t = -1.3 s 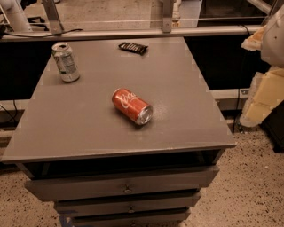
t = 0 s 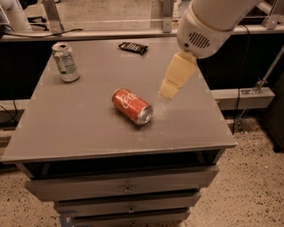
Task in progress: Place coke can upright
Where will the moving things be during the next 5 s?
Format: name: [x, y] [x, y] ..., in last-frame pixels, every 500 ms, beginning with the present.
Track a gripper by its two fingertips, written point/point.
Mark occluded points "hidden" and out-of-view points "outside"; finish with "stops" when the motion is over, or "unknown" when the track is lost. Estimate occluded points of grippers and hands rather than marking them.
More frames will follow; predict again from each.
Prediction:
red coke can: [132, 106] [132, 106] [132, 106] [132, 106] [132, 106] [134, 105] [137, 97] [140, 87] [143, 73] [148, 68] [152, 63]
robot gripper: [162, 99]/[185, 46] [131, 110]/[157, 60] [114, 118]/[144, 73] [109, 122]/[142, 79] [106, 124]/[142, 83] [116, 115]/[139, 92] [121, 103]/[139, 87] [124, 89]/[141, 76] [126, 73]/[141, 62] [133, 65]/[144, 56] [139, 56]/[148, 50]

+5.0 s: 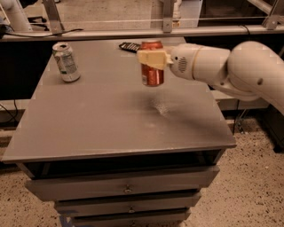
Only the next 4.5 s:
red coke can: [152, 63] [149, 64] [145, 64] [138, 67] [130, 77] [128, 86] [127, 93] [128, 95] stops
robot gripper: [139, 56]/[148, 50] [135, 60]/[148, 48] [132, 63]/[149, 46] [125, 69]/[145, 47] [116, 79]/[136, 56] [114, 87]/[134, 66] [113, 94]/[133, 73] [114, 96]/[135, 77] [116, 99]/[138, 80] [132, 118]/[160, 83]

